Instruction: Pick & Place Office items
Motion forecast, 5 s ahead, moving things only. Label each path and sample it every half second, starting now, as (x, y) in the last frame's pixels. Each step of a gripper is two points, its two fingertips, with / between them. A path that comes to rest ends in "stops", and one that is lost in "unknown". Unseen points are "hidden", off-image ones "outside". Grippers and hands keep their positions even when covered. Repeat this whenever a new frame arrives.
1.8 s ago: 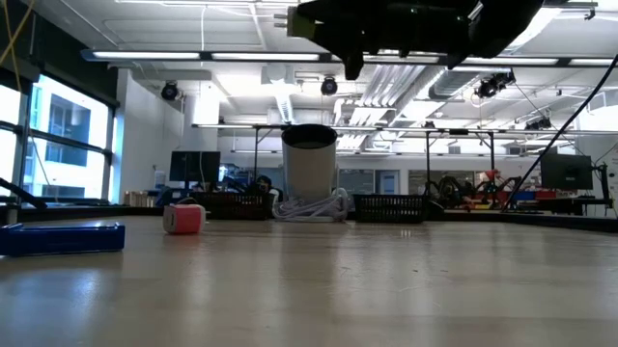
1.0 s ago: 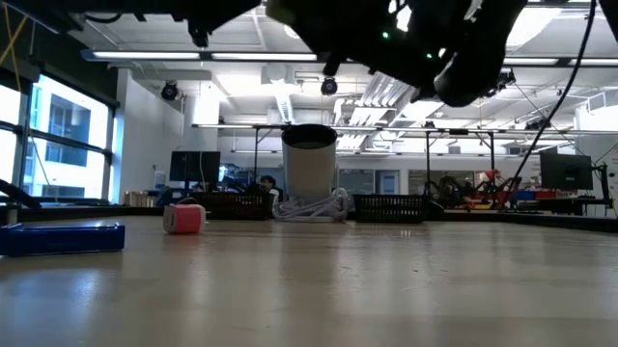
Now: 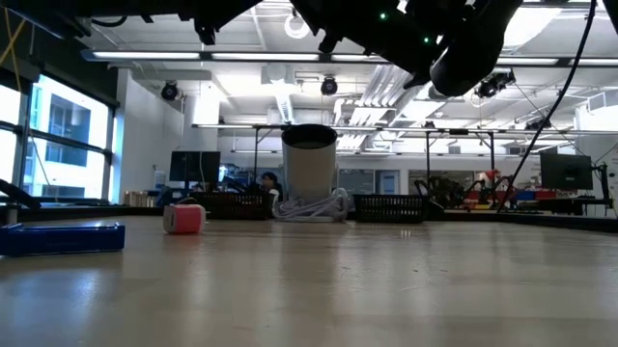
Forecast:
green USB wall charger: hidden hidden hidden hidden hidden hidden hidden (249, 9) (255, 25) (265, 52) (285, 56)
robot's left gripper: (269, 0)/outside (269, 5)/outside outside (279, 1)/outside outside outside outside (267, 13)/(266, 3) (240, 45)/(239, 37) (260, 58)/(258, 50) (281, 62)/(279, 54)
robot's right gripper: outside outside outside outside outside outside outside outside/(271, 9) (300, 21)/(297, 36) (301, 43)/(298, 57) (302, 47)/(298, 61)

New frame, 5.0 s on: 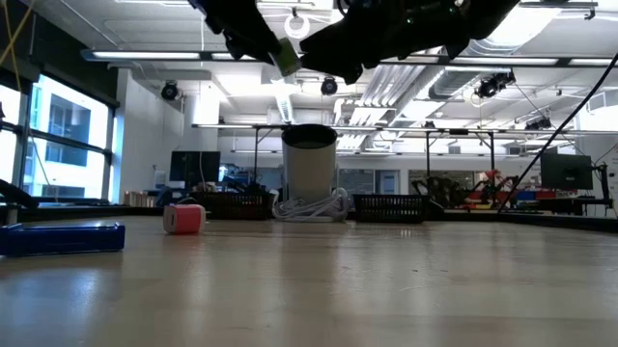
green USB wall charger: (285, 57) (291, 49) (295, 47) (298, 46) (295, 44) (292, 38) (294, 20) (296, 10) hidden hidden hidden
robot's left gripper: (279, 63)/(277, 55) (286, 54)/(284, 45) (292, 53)/(290, 44) (296, 50)/(294, 41) (296, 50)/(294, 40) (297, 41)/(295, 28) (255, 12)/outside (235, 10)/outside outside (256, 4)/outside (280, 1)/outside
robot's right gripper: (302, 47)/(299, 61) (301, 43)/(298, 58) (301, 42)/(298, 57) (300, 48)/(298, 56) (296, 45)/(294, 54) (293, 37)/(291, 46) (294, 21)/(292, 30) outside/(293, 5) outside stops

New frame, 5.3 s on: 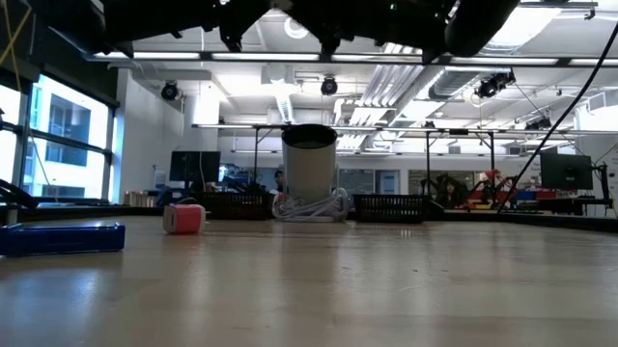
robot's left gripper: outside outside outside outside outside outside outside (295, 1)/outside (296, 9)/outside stops

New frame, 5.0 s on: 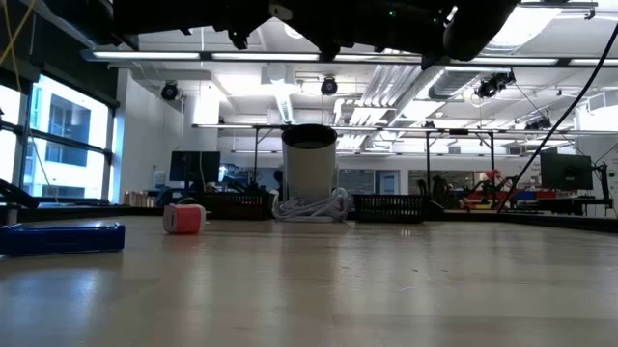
green USB wall charger: (282, 8) (267, 9) (252, 11) (214, 11) (186, 52) (202, 87) (218, 121) (238, 144) (246, 163) (254, 178) (253, 180)
robot's left gripper: (295, 7)/outside (292, 4)/outside (265, 5)/outside (226, 8)/(225, 0) (196, 48)/(196, 41) (199, 87)/(203, 83) (222, 118)/(228, 114) (241, 141)/(249, 138) (249, 161)/(257, 158) (253, 175)/(262, 172) (252, 178)/(261, 175)
robot's right gripper: outside/(278, 4) outside/(281, 16) outside/(309, 15) (336, 8)/(336, 23) (343, 36)/(344, 48) (350, 55)/(351, 68) (354, 60)/(355, 75) stops

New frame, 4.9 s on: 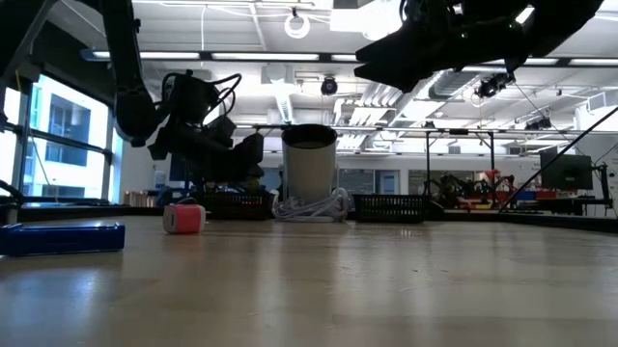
robot's left gripper: (253, 178)/(261, 175) (249, 180)/(263, 175) (256, 168)/(269, 163) (244, 98)/(256, 95) (201, 100)/(204, 88) (149, 124)/(148, 111) (145, 155)/(148, 145) (174, 188)/(181, 179) (184, 185)/(191, 172) (189, 212)/(197, 204) (190, 230)/(198, 225)
robot's right gripper: (355, 58)/(354, 73) (356, 56)/(354, 72) (356, 56)/(354, 72) (361, 56)/(358, 71) (366, 53)/(359, 70) (396, 60)/(388, 76) (401, 85)/(395, 96) (394, 86)/(389, 97) stops

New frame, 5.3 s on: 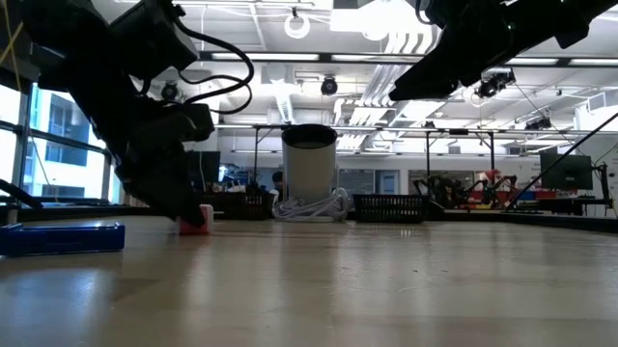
pink USB wall charger: (195, 220) (231, 151) (254, 46) (267, 5) (288, 2) (312, 0) (316, 1) (323, 1) (332, 4) stops
robot's left gripper: (194, 227)/(199, 225) (239, 177)/(243, 175) (260, 37)/(261, 28) (276, 3)/outside outside outside outside outside (344, 4)/outside (343, 4)/outside outside
robot's right gripper: (395, 88)/(390, 98) (392, 82)/(387, 94) (371, 27)/(362, 47) outside/(328, 19) outside/(329, 8) outside/(324, 2) outside outside outside outside outside

